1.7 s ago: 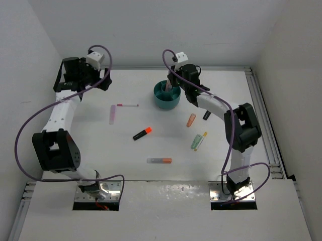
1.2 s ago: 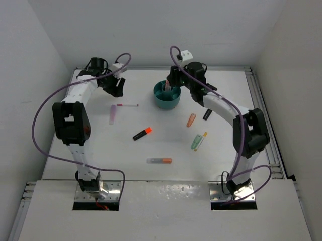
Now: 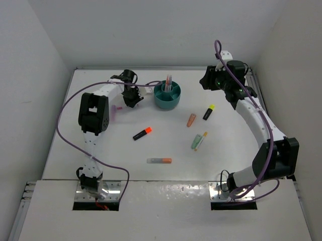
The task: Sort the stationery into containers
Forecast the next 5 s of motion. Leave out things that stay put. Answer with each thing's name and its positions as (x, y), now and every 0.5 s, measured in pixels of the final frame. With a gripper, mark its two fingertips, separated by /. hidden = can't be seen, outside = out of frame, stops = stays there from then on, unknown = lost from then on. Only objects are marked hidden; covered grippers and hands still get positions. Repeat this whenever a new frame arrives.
white pen with pink cap: (127, 106) hidden hidden hidden (150, 69) (150, 72) (150, 75) (155, 85) (161, 98) (161, 104) (159, 106)
robot's left gripper: (133, 105)/(134, 107) (137, 105)/(137, 107) (143, 86)/(144, 89) (139, 54)/(141, 55) (148, 60)/(149, 60) (150, 65)/(150, 65) (151, 68)/(151, 68) (125, 53)/(136, 63) (147, 97)/(145, 112) (159, 111)/(156, 118) (164, 112)/(161, 118)
robot's right gripper: (201, 81)/(208, 80) (199, 85)/(204, 84) (183, 92)/(190, 92) (164, 85)/(171, 85) (154, 79)/(161, 78) (150, 79)/(155, 77) (148, 77)/(150, 77) (162, 81)/(162, 82) (162, 100)/(162, 100) (158, 107)/(159, 107) (157, 108)/(158, 109)

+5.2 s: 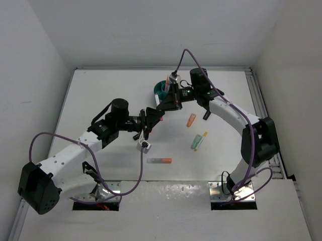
white pen with pink cap: (159, 107) (154, 92) (149, 77) (151, 74) (158, 76) (157, 81) (158, 86) stops
white pen with yellow cap: (201, 142) (201, 142) (201, 142) (201, 142) (201, 142) (201, 142) (201, 142) (201, 142) (201, 142) (203, 141) (206, 136)
robot's left gripper: (165, 113)/(163, 118) (165, 113)/(164, 114) (151, 49)/(152, 51) (154, 67)/(155, 67) (160, 63)/(162, 64) (160, 74)/(161, 74) (155, 73)/(163, 76) (128, 51)/(140, 57) (124, 66)/(136, 70) (121, 68)/(133, 72) (121, 70)/(133, 74)
robot's right gripper: (157, 109)/(157, 110) (158, 99)/(162, 106) (203, 85)/(210, 90) (208, 103)/(216, 108) (210, 112)/(216, 115) (206, 120)/(211, 122) (204, 122)/(208, 123) (204, 129)/(207, 130) (204, 137)/(208, 138) (203, 137)/(207, 138) (208, 136)/(209, 136)

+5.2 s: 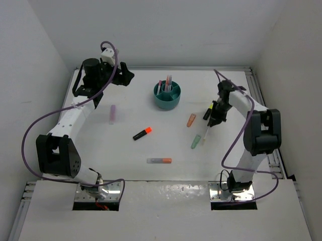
white pen with yellow cap: (207, 133) (172, 68) (161, 76) (159, 80) (158, 87) (158, 88) (158, 88) (158, 88) (158, 88) (158, 88) hidden
pastel purple highlighter: (112, 114) (112, 114) (112, 114) (112, 114) (112, 114) (112, 114) (112, 114) (113, 115) (123, 107) (150, 81) (162, 85)
robot's left gripper: (121, 70)/(133, 74) (111, 68)/(124, 71) (102, 69)/(115, 71) (101, 72)/(115, 75) (100, 75)/(114, 77) (100, 88)/(114, 90) (106, 110)/(116, 110) (109, 109)/(116, 109) (119, 100)/(122, 100) (153, 77)/(157, 77) (157, 73)/(161, 73)
robot's right gripper: (209, 125)/(210, 126) (174, 60)/(175, 60) (164, 71)/(165, 71) (159, 69)/(160, 69) (156, 78)/(162, 77) (159, 74)/(168, 74) (201, 82)/(210, 83) (211, 88)/(220, 90) (211, 89)/(219, 91) stops

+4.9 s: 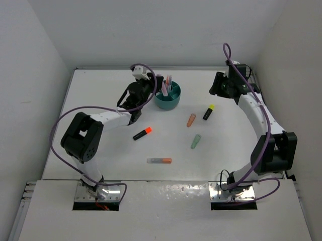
pastel purple highlighter: (163, 85) (161, 83) (163, 89) (162, 96) (162, 98) (162, 98) (162, 98) (162, 98) (162, 98) hidden (162, 98)
grey highlighter with orange cap: (159, 161) (159, 161) (159, 161) (159, 161) (159, 161) (159, 161) (159, 161) (159, 161) (160, 158) (160, 122) (160, 86)
robot's left gripper: (158, 76)/(162, 76) (156, 75)/(160, 75) (161, 80)/(165, 80) (157, 84)/(170, 83) (134, 54)/(153, 52) (93, 78)/(110, 78) (85, 99)/(100, 98) (77, 110)/(92, 106) (74, 112)/(89, 108) (79, 104)/(91, 101) (124, 89)/(131, 92)
robot's right gripper: (211, 91)/(219, 93) (212, 91)/(220, 93) (214, 92)/(222, 94) (217, 93)/(225, 96) (213, 100)/(219, 103) (180, 118)/(186, 117) (159, 154)/(160, 147) (157, 162)/(158, 153) (157, 160)/(158, 154) (161, 135)/(163, 133) (163, 80)/(166, 81)

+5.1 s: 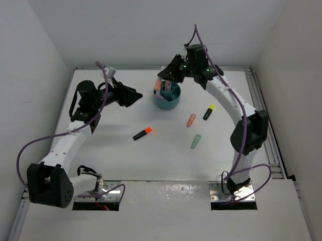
grey highlighter with orange cap: (160, 78) (164, 79) (166, 78) (167, 78) (167, 77) (152, 75) (154, 93) (159, 95) (162, 95) (163, 98) (163, 98)
robot's left gripper: (135, 90)/(142, 94) (151, 83)/(155, 84) (157, 80)/(162, 80) (158, 80)/(163, 81) (161, 80)/(163, 80) (146, 74)/(149, 75) (147, 91)/(148, 93) (154, 90)/(156, 93) (159, 93)/(161, 95) (159, 78)/(166, 87) (130, 55)/(145, 64)
robot's right gripper: (160, 75)/(162, 77) (163, 75)/(165, 78) (166, 76)/(168, 79) (166, 76)/(168, 79) (167, 75)/(169, 78) (187, 77)/(197, 91) (195, 86)/(206, 96) (197, 86)/(207, 95) (199, 88)/(209, 97) (205, 95)/(214, 101) (210, 106)/(218, 110)

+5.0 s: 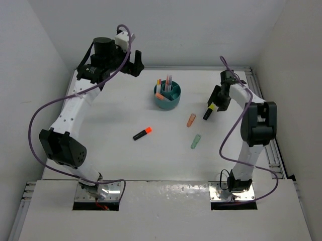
black highlighter with yellow cap: (209, 112) (209, 112) (207, 108) (195, 89) (182, 80) (179, 81) (177, 82) (176, 87) (175, 94) hidden hidden
robot's left gripper: (127, 59)/(143, 66) (113, 69)/(131, 74) (111, 70)/(128, 75) (111, 74)/(127, 78) (108, 73)/(124, 76) (108, 76)/(124, 78) (104, 77)/(120, 79) (103, 78)/(119, 80) (102, 79)/(119, 81) (100, 77)/(116, 81) (98, 85)/(113, 90)
robot's right gripper: (209, 106)/(218, 110) (208, 108)/(216, 112) (209, 108)/(212, 110) (193, 87)/(196, 87) (180, 76)/(183, 74) (177, 71)/(180, 69) (175, 76)/(178, 74) (173, 83)/(176, 80) (169, 94)/(177, 86) (162, 85)/(165, 79) (150, 137)/(149, 131)

